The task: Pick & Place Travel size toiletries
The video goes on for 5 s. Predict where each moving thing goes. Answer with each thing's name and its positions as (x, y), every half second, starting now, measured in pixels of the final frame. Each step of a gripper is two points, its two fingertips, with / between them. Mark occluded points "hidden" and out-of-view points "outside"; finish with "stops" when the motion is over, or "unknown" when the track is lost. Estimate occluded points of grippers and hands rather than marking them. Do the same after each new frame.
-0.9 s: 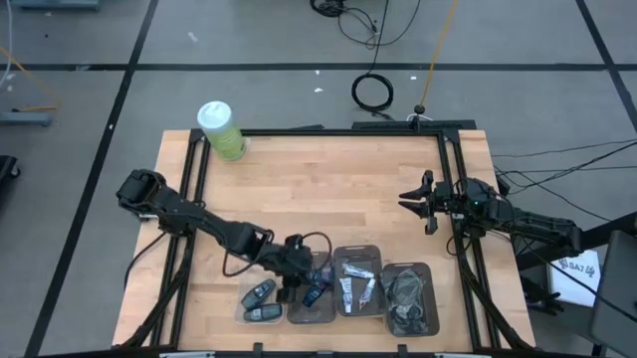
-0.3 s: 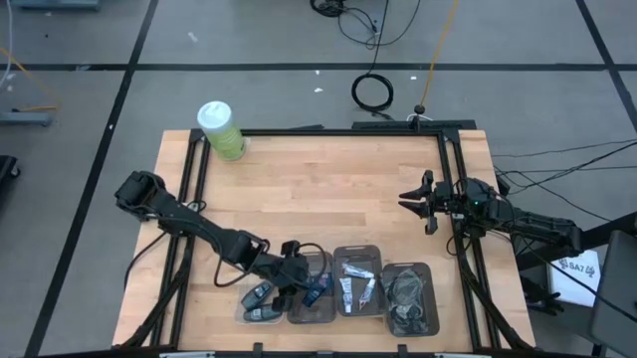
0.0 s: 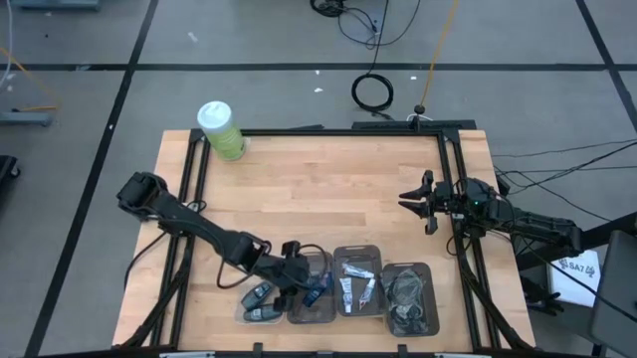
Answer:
robot's left gripper: (309, 278)/(308, 288) (309, 275)/(309, 284) (309, 277)/(310, 285) (310, 274)/(311, 283) (310, 268)/(314, 281) (309, 271)/(312, 291) (297, 245)/(289, 269) (255, 206)/(241, 234) (253, 207)/(246, 232) (251, 199)/(248, 222) (244, 189)/(244, 211)

